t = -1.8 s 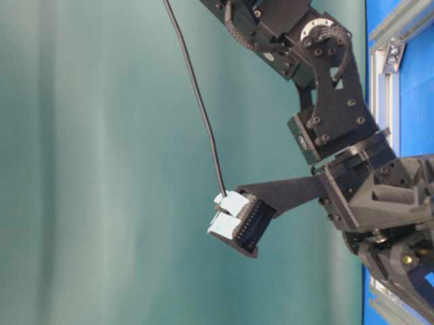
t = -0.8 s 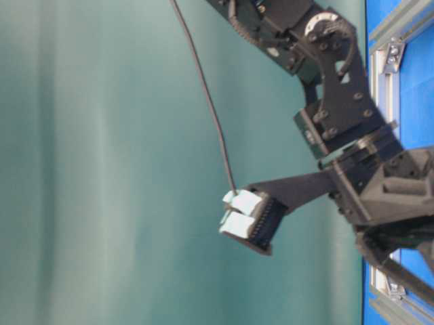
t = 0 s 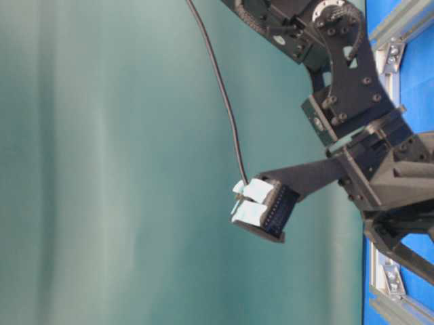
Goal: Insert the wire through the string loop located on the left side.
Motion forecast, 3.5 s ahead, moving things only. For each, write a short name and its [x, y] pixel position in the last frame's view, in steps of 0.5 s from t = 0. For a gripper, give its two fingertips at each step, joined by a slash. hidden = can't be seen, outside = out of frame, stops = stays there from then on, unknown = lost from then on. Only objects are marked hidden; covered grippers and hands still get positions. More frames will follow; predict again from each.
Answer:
right gripper: outside outside outside outside [406, 324]/[393, 324] [385, 324]/[373, 323] [350, 324]/[339, 321] [350, 324]/[340, 321]

